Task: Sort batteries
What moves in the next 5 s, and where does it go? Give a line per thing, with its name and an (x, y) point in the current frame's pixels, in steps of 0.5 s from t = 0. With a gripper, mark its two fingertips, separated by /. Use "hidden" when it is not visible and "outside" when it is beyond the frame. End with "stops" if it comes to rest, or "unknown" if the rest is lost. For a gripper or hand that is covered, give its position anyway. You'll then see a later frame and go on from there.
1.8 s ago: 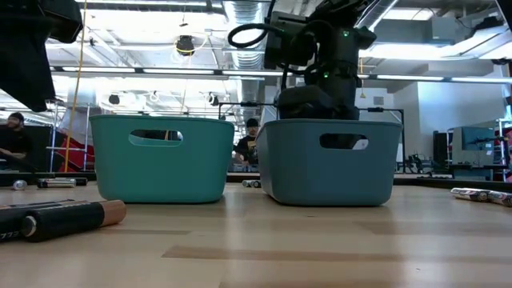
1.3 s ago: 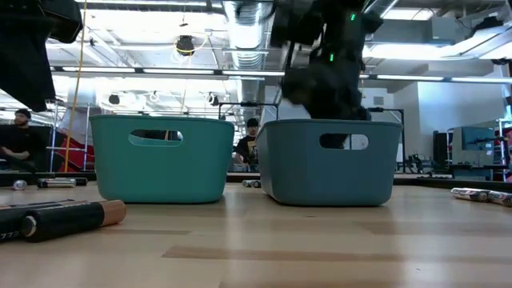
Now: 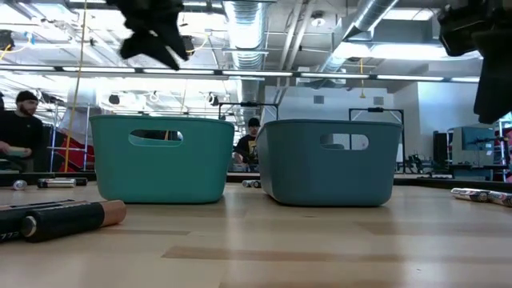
silver and black battery: (248, 183) (248, 183) (248, 183) (248, 183) (247, 179) (240, 160) hidden hidden hidden (269, 112) (227, 104)
robot's left gripper: (185, 68)/(192, 59) (238, 108)/(244, 103) (245, 164)/(251, 162) (247, 173)/(253, 172) (241, 180)/(247, 180) (247, 169)/(254, 168) (262, 157)/(270, 155) (276, 155)/(286, 152) (271, 156)/(284, 154) (261, 127)/(272, 125) (223, 98)/(232, 97)
robot's right gripper: (479, 114)/(485, 123) (438, 118)/(447, 125) (424, 121)/(433, 127) (414, 124)/(424, 129) (409, 125)/(419, 130) (405, 125)/(415, 130) (406, 126)/(416, 131) (431, 114)/(439, 118) (440, 98)/(445, 103) (423, 97)/(426, 103) (398, 135)/(406, 138)

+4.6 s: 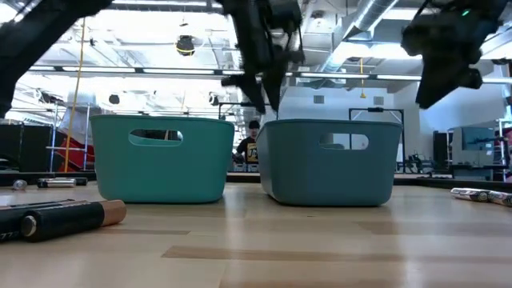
silver and black battery: (269, 112) (216, 102) hidden hidden hidden hidden hidden hidden hidden hidden hidden
dark battery with silver end: hidden hidden (398, 189) (402, 189) (418, 188) hidden hidden hidden hidden hidden hidden
robot's left gripper: (263, 112)/(274, 109) (212, 103)/(220, 102) (171, 121)/(178, 117) (174, 120)/(179, 115) (173, 120)/(178, 115) (174, 119)/(178, 115) (182, 115)/(187, 111) (178, 118)/(182, 113) (175, 119)/(179, 115) stops
robot's right gripper: (417, 105)/(421, 110) (397, 142)/(405, 144) (381, 162)/(398, 165) (396, 198)/(419, 197) (410, 204)/(416, 203) (409, 143)/(411, 143) (310, 87)/(311, 88) (297, 151)/(298, 151) (294, 175)/(299, 176) (292, 175)/(301, 176) (293, 125)/(306, 129)

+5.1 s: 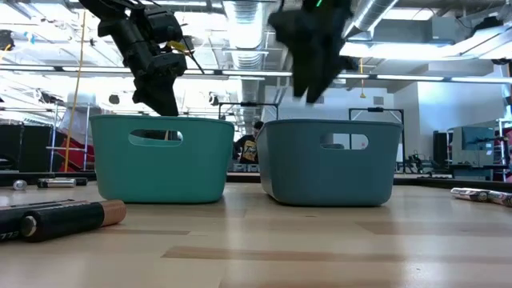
silver and black battery: (57, 183) (57, 183) (57, 183) (57, 183) (57, 183) (57, 183) (64, 174) (125, 100) hidden hidden hidden
robot's left gripper: (172, 118)/(176, 114) (144, 81)/(145, 79) (83, 110)/(77, 106) (83, 139)/(79, 137) (67, 171)/(60, 171) (56, 193)/(47, 194) (58, 185)/(56, 186) (129, 96)/(129, 96) (204, 92)/(205, 91) (197, 167)/(198, 167) (193, 177)/(196, 178)
robot's right gripper: (296, 101)/(309, 106) (392, 83)/(407, 89) (389, 99)/(403, 108) (391, 93)/(404, 104) (394, 93)/(407, 104) (399, 91)/(411, 102) (399, 92)/(411, 103) (396, 94)/(407, 104) (405, 95)/(416, 106) (425, 88)/(436, 102) (435, 86)/(447, 100)

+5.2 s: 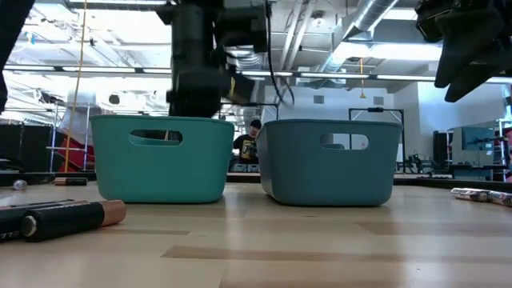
silver battery: (502, 198) (502, 198) (502, 198) (502, 198) hidden (355, 53) hidden hidden hidden hidden hidden
robot's left gripper: (196, 160)/(199, 159) (197, 38)/(202, 29) (152, 58)/(155, 44) (117, 48)/(115, 30) (76, 41)/(67, 22) (48, 104)/(38, 88) (34, 105)/(21, 86) (10, 102)/outside (2, 102)/outside outside outside
robot's right gripper: (436, 88)/(448, 102) (427, 107)/(442, 116) (491, 154)/outside (502, 208)/outside outside (445, 82)/(447, 83) (229, 61)/(231, 62) (192, 165)/(194, 166) (189, 170)/(204, 174) (185, 117)/(202, 124) (298, 2)/(313, 11)

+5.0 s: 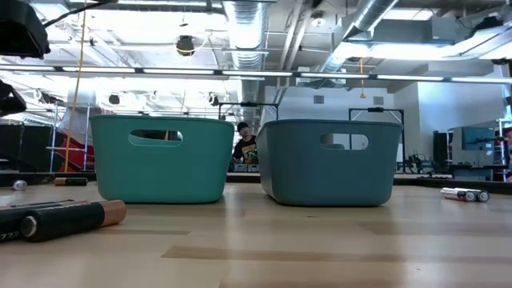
robot's left gripper: outside (15, 113)/outside outside outside outside outside (131, 46)/(128, 44) (201, 140)/(201, 140) (191, 175)/(191, 174) (191, 176)/(193, 174) (202, 87)/(204, 71)
robot's right gripper: (298, 2)/(313, 11) outside outside outside outside outside outside outside outside outside outside

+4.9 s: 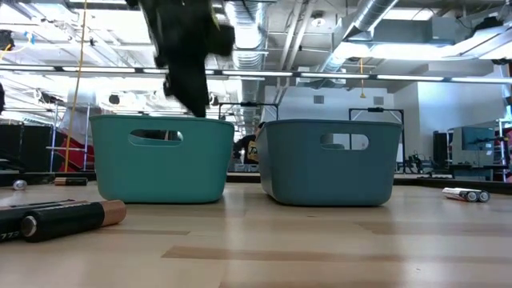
robot's left gripper: (206, 115)/(209, 104) outside outside outside outside outside (84, 11)/outside (67, 29)/outside (72, 35)/(54, 7) (95, 18)/outside (156, 22)/outside
robot's right gripper: outside outside outside outside outside (421, 51)/(422, 51) (309, 148)/(310, 148) (297, 175)/(303, 176) (289, 155)/(304, 159) (363, 62)/(374, 67) outside

